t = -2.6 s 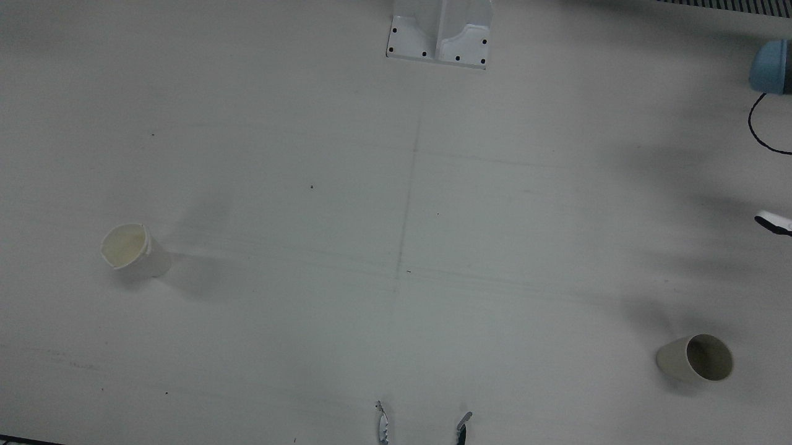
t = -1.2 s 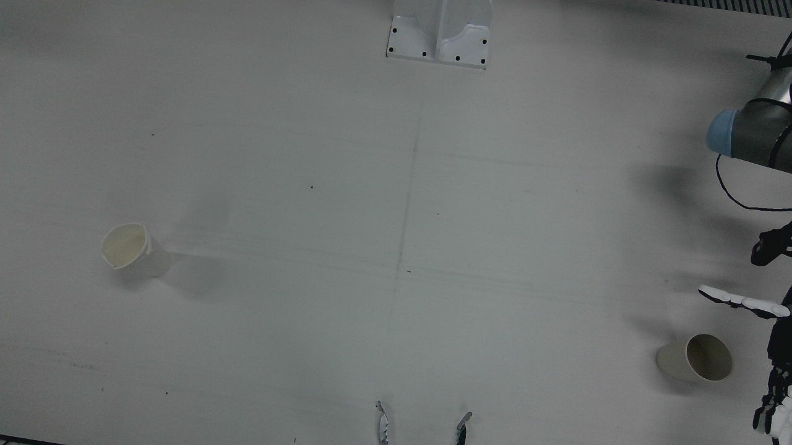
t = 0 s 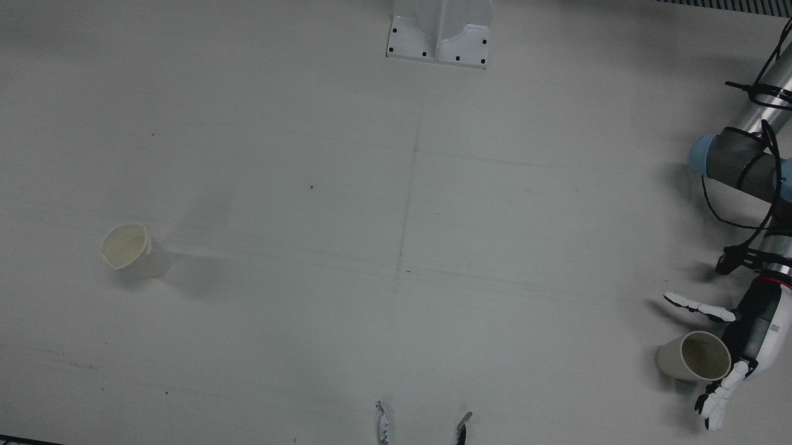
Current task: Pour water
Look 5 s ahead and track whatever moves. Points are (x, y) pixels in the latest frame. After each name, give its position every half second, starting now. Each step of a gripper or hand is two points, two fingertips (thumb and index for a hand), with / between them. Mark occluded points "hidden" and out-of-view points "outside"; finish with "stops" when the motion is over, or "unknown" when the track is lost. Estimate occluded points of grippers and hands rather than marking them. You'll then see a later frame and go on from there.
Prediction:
beige cup: (693, 357) (691, 358) (690, 354) (695, 343) (720, 336) (745, 330) (763, 321) (747, 305) (732, 291) (731, 294) (730, 298)
right robot hand: (665, 295)/(712, 429) (657, 303)/(702, 433) (653, 309)/(686, 412) (657, 313)/(664, 363) (682, 314)/(690, 356) (707, 314)/(717, 349) (725, 312)/(735, 340) (704, 294)/(709, 320) (684, 279)/(687, 302) (684, 283)/(686, 306) (683, 288)/(686, 310)
metal two-finger gripper: (377, 402)/(470, 413) (377, 402)/(470, 413) (377, 402)/(470, 413) (377, 402)/(470, 413) (377, 401)/(469, 411) (377, 401)/(468, 410) (376, 400)/(467, 409) (374, 400)/(467, 409) (372, 401)/(466, 409) (365, 401)/(458, 406) (359, 402)/(450, 403)

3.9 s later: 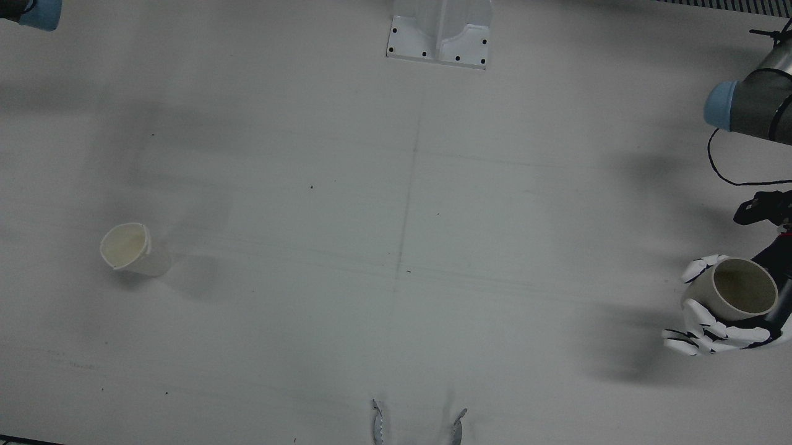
beige cup: (733, 290) (732, 294) (731, 297) (731, 299) (733, 299) (734, 299) (735, 301) stops
left robot hand: outside outside (141, 215)/(72, 305) (126, 213)/(53, 301) (98, 209)/(18, 292) (85, 208)/(0, 287) (105, 211)/(12, 291) (134, 217)/(36, 299) (152, 228)/(67, 308) (164, 228)/(88, 308) (170, 228)/(106, 304)
right robot hand: (684, 278)/(687, 302) (684, 283)/(686, 306) (683, 287)/(686, 310) (684, 289)/(687, 311) (687, 288)/(688, 311) (688, 288)/(689, 311) (689, 290)/(691, 313) stops
metal two-finger gripper: (372, 400)/(467, 409) (366, 401)/(459, 406) (359, 402)/(451, 403) stops

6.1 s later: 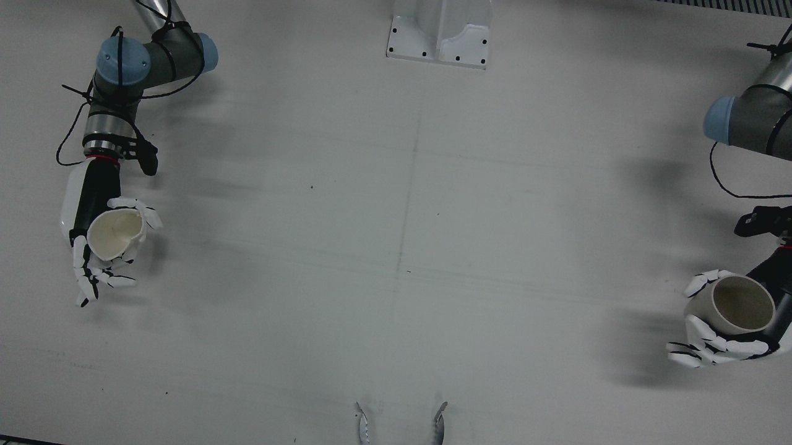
white plastic cup: (120, 237) (123, 204) (126, 171) (133, 140) (189, 134) (244, 127) (256, 126) (210, 125) (126, 139) (33, 156) (11, 163)
beige cup: (731, 305) (617, 269) (502, 232) (395, 197) (385, 188) (375, 180) (359, 154) (387, 161) (522, 232) (681, 316) hidden
left robot hand: (160, 226)/(135, 282) (169, 201)/(138, 263) (177, 175)/(141, 244) (188, 151)/(148, 226) (216, 131)/(204, 217) (245, 112)/(260, 209) (252, 109)/(274, 208) (213, 106)/(226, 190) (142, 132)/(139, 200) (64, 165)/(44, 216) (45, 177)/(22, 224)
right robot hand: (686, 294)/(688, 316) (592, 253)/(577, 275) (499, 211)/(465, 234) (413, 172)/(362, 196) (404, 164)/(352, 186) (396, 156)/(342, 177) (381, 133)/(328, 150) (408, 138)/(352, 159) (518, 212)/(483, 235) (647, 302)/(639, 326) outside

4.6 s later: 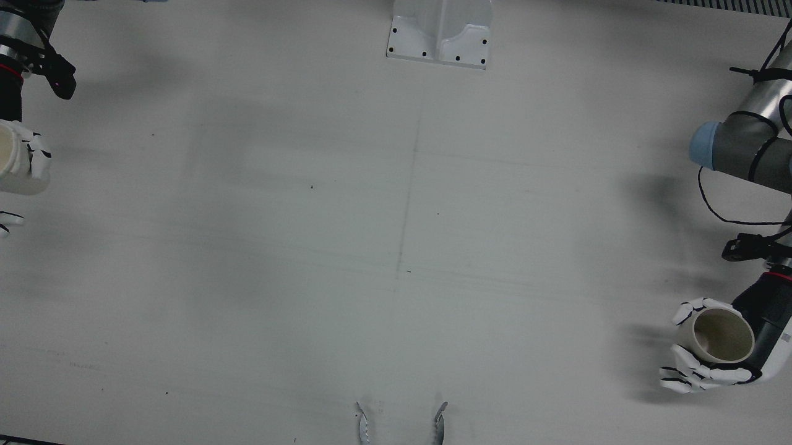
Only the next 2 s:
beige cup: (715, 335) hidden hidden hidden (791, 354)
left robot hand: (47, 172)/(24, 220) (45, 178)/(21, 225) (45, 183)/(21, 229) (53, 183)/(28, 231) (60, 183)/(36, 232)

